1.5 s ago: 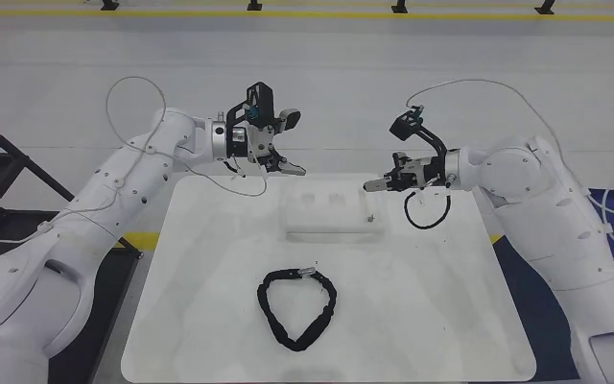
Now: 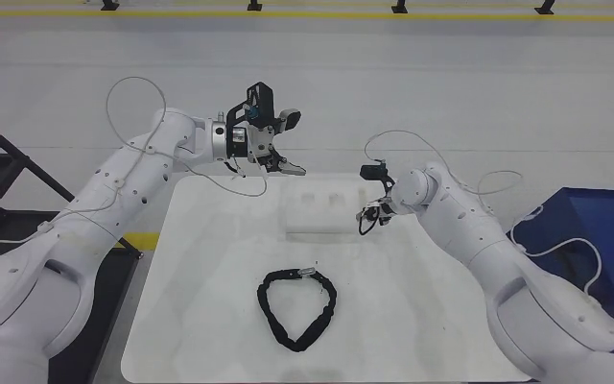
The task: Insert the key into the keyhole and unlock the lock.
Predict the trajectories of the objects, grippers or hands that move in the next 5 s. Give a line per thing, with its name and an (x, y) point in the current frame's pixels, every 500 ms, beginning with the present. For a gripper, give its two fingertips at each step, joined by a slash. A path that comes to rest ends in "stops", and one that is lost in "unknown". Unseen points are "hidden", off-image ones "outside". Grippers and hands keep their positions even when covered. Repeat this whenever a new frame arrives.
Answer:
small metal key: hidden hidden hidden hidden hidden hidden (382, 151) (405, 153) (411, 156) stops
robot's left gripper: (299, 115)/(305, 175) (299, 115)/(305, 175) (299, 115)/(305, 175) (299, 115)/(305, 175) (299, 115)/(305, 175) (299, 115)/(305, 175) (299, 115)/(305, 175) (299, 115)/(305, 175) (299, 115)/(305, 175) (299, 120)/(305, 179) (296, 183)/(296, 238)
robot's right gripper: (353, 218)/(377, 217) (359, 223)/(371, 222) (365, 221)/(371, 221) (371, 210)/(372, 210) (373, 188)/(373, 188) (370, 165)/(370, 165) (385, 155)/(385, 155) (417, 151)/(417, 151) (418, 158)/(418, 157) stops

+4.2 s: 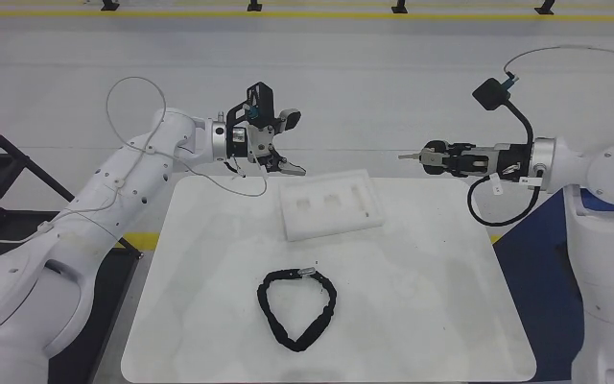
small metal key: (411, 156) (411, 156) (411, 156) (411, 156) (411, 156) (411, 156) (411, 156) (411, 156) (411, 156) (395, 184) (390, 195)
black chain lock: (296, 307) (296, 307) (296, 307) (296, 307) (296, 307) (296, 307) (296, 307) (296, 307) (299, 301) (315, 273) (329, 255)
robot's left gripper: (299, 115)/(305, 175) (299, 144)/(302, 202) (297, 209)/(296, 263) (298, 233)/(293, 284) (298, 235)/(294, 286) (302, 251)/(297, 303) (304, 252)/(299, 303) (309, 269)/(307, 284) (315, 260)/(315, 262) (327, 239)/(327, 241) (341, 223)/(341, 225)
robot's right gripper: (418, 158)/(418, 157) (418, 158)/(418, 157) (418, 158)/(418, 158) (418, 158)/(418, 158) (418, 158)/(418, 158) (418, 158)/(418, 158) (418, 158)/(418, 158) (418, 158)/(418, 158) (418, 158)/(418, 158) (402, 185)/(402, 185) (396, 199)/(396, 199)

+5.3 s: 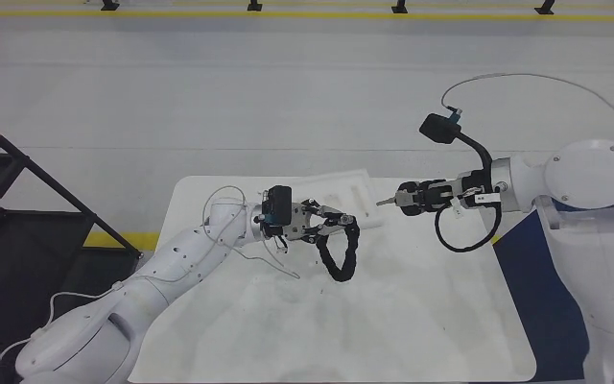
small metal key: (388, 201) (389, 203) (376, 205) (374, 214) (378, 217) (379, 215) (379, 212) (378, 209) (376, 207) stops
black chain lock: (338, 245) (337, 239) (355, 240) (357, 235) (357, 235) (359, 238) (360, 239) stops
robot's left gripper: (346, 219)/(347, 221) (345, 217)/(345, 219) (364, 215)/(365, 217) stops
robot's right gripper: (394, 201)/(394, 201) (394, 203)/(395, 203) (382, 205)/(382, 205) (378, 214)/(379, 214) (383, 215)/(383, 215) (385, 213)/(386, 213) (383, 208)/(383, 208) (382, 203)/(383, 203) (380, 200)/(380, 200) stops

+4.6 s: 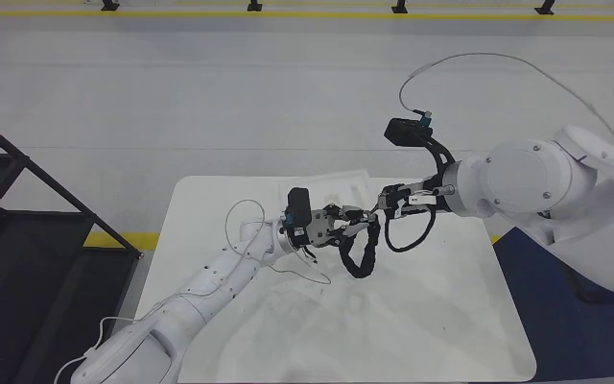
small metal key: (373, 209) (372, 209) (371, 210) (371, 213) (368, 212) (365, 211) (374, 214) (374, 210) hidden hidden (364, 229)
black chain lock: (360, 243) (360, 243) (359, 243) (357, 243) (356, 243) (354, 243) (354, 248) (346, 243) (346, 249) (344, 252) (342, 256)
robot's left gripper: (369, 215)/(369, 217) (369, 216)/(369, 218) (370, 217)/(370, 218) (371, 217)/(371, 219) (371, 216)/(371, 218) (366, 215)/(366, 217) (369, 221)/(369, 222) (363, 220)/(363, 222) (360, 225)/(360, 226) (359, 229)/(359, 231) (359, 231)/(360, 232)
robot's right gripper: (377, 203)/(378, 203) (376, 202)/(376, 202) (374, 204)/(375, 204) (375, 207)/(375, 207) (369, 212)/(370, 212) (352, 208)/(398, 191) (357, 245)/(393, 190) (360, 250)/(385, 185) (373, 255)/(379, 185) (368, 237)/(368, 211) (371, 231)/(371, 217)

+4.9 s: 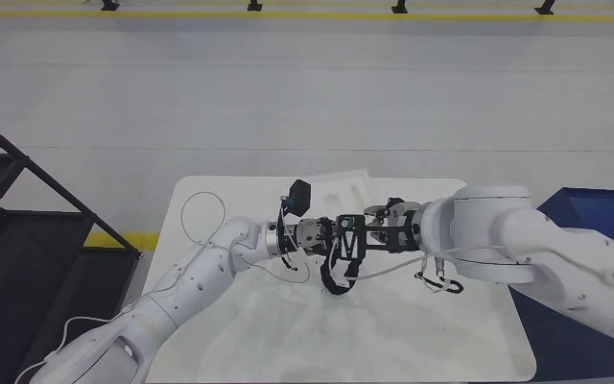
small metal key: (364, 228) (366, 230) (369, 232) (368, 235) (362, 242) (354, 256) (353, 265) (355, 269) stops
black chain lock: (342, 255) (343, 258) (344, 261) (348, 266) (347, 270) (343, 274) (339, 275) stops
robot's left gripper: (359, 231)/(360, 232) (361, 234)/(361, 236) (363, 236)/(364, 238) (366, 238)/(366, 240) (360, 239)/(360, 240) (348, 258)/(348, 259) (337, 238)/(341, 270) (321, 166)/(330, 222) (307, 130)/(316, 189) (297, 112)/(307, 170) (297, 112)/(307, 170)
robot's right gripper: (373, 235)/(373, 214) (369, 222)/(369, 221) (368, 232)/(368, 230) (369, 233)/(370, 233) (363, 241)/(381, 224) (362, 254)/(397, 206) (362, 255)/(388, 203) (357, 230)/(381, 179) (364, 201)/(381, 146) (374, 188)/(391, 134) (374, 188)/(391, 134)

